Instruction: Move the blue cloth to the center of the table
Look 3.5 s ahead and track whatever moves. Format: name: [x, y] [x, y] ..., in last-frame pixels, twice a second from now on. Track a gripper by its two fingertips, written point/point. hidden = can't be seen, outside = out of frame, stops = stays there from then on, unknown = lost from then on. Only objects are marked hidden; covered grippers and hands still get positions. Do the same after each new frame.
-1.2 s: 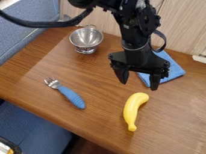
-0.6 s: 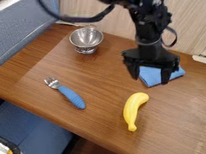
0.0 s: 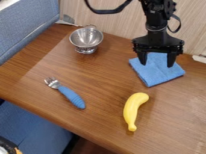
blue cloth: [156, 68] [156, 68] [157, 68] [155, 67] [143, 71] [124, 78] [106, 85] [91, 91]
black robot gripper: [144, 65]/[169, 67] [142, 65]/[165, 68] [140, 70]/[162, 72] [139, 70]/[160, 72] [126, 74]/[148, 76] [107, 81]/[129, 83] [88, 88]/[111, 91] [73, 94]/[96, 96]

